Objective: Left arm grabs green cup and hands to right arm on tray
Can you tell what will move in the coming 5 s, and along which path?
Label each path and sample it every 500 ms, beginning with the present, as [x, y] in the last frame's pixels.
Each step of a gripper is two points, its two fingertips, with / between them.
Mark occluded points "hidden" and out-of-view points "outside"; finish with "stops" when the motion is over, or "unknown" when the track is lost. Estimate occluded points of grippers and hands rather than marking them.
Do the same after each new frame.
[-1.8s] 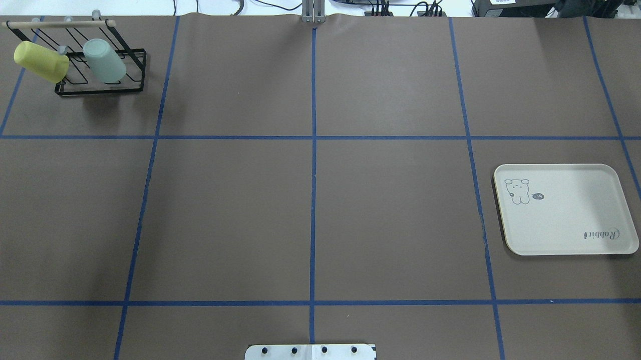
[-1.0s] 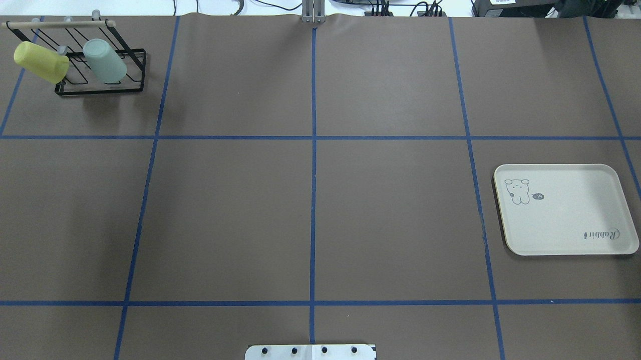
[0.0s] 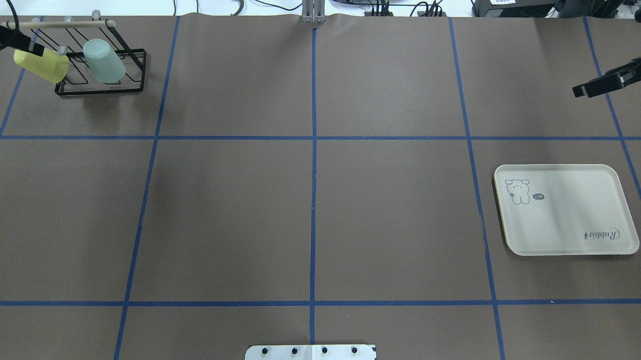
pale green cup: [104, 61] [104, 61] [104, 61] [104, 61] [102, 61] [103, 58] [92, 47] [81, 35] [80, 19] [122, 13] [169, 20]
robot's left gripper: [11, 40]/[45, 51] [61, 32]/[98, 39] [80, 38]/[117, 46] [85, 47]/[122, 56] [86, 49]/[120, 57] [92, 48]/[118, 54] [88, 36]/[115, 42] [63, 19]/[90, 23] [62, 8]/[89, 6] [107, 7]/outside [158, 13]/outside
robot's right gripper: [575, 92]/[607, 77] [524, 93]/[557, 80] [520, 93]/[553, 81] [520, 93]/[553, 81] [520, 93]/[553, 81] [519, 93]/[552, 80] [519, 93]/[552, 80] [518, 92]/[551, 79] [489, 79]/[522, 72] [448, 69]/[480, 69] [406, 65]/[428, 74]

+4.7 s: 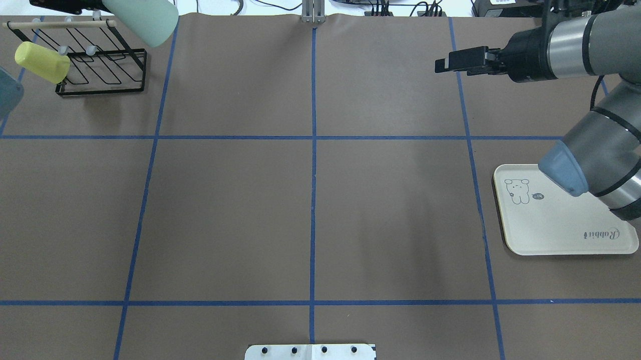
pale green cup: [139, 12] [184, 24] [229, 36] [258, 47] [270, 61] [284, 82] [287, 88] [287, 89] [297, 85] [309, 80] [322, 75]
robot's left gripper: [126, 8]/outside [175, 15]/outside [220, 38]/[241, 7] [243, 52]/[266, 17] [258, 71]/[280, 35] [265, 84]/[288, 49] [269, 89]/[291, 56] [269, 90]/[292, 56] [274, 84]/[299, 51] [253, 59]/[285, 13] [241, 43]/outside
robot's right gripper: [435, 67]/[465, 70] [392, 66]/[409, 77] [353, 79]/[349, 95] [334, 62]/[321, 85] [343, 55]/[322, 80] [341, 60]/[320, 84] [333, 60]/[311, 86] [317, 59]/[303, 78] [307, 62]/[302, 69] [313, 65]/[312, 66] [327, 59]/[327, 60]

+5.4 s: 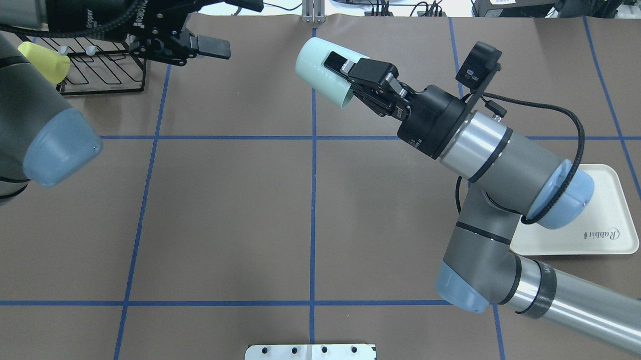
pale green cup: [332, 72] [370, 71] [427, 75] [488, 94] [562, 117] [628, 138] [636, 150] [603, 174] [578, 194] [570, 199] [570, 199]
robot's left gripper: [233, 51]/[263, 10] [191, 71]/[221, 51] [119, 68]/[158, 68] [6, 72]/[46, 90] outside outside outside stops
robot's right gripper: [327, 58]/[328, 60] [357, 57]/[358, 58] [431, 71]/[433, 72] [497, 105]/[498, 105] [566, 126]/[567, 126] [616, 149]/[618, 148] [611, 158]/[612, 157] [571, 180]/[573, 179] [560, 200]/[562, 199] [547, 201]/[560, 197] [545, 187]/[581, 177]

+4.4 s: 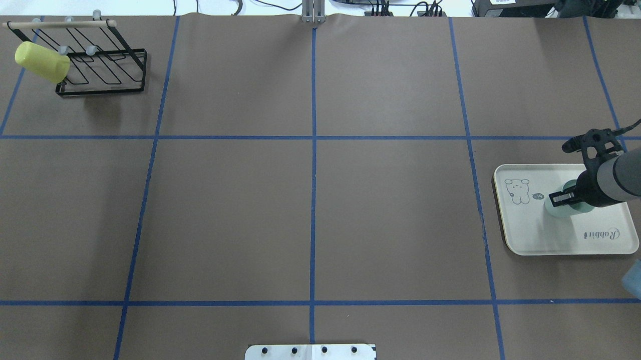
robot's right gripper: [553, 202]/[559, 200] [539, 191]/[573, 182] [586, 170]/[625, 156] outside outside outside stops

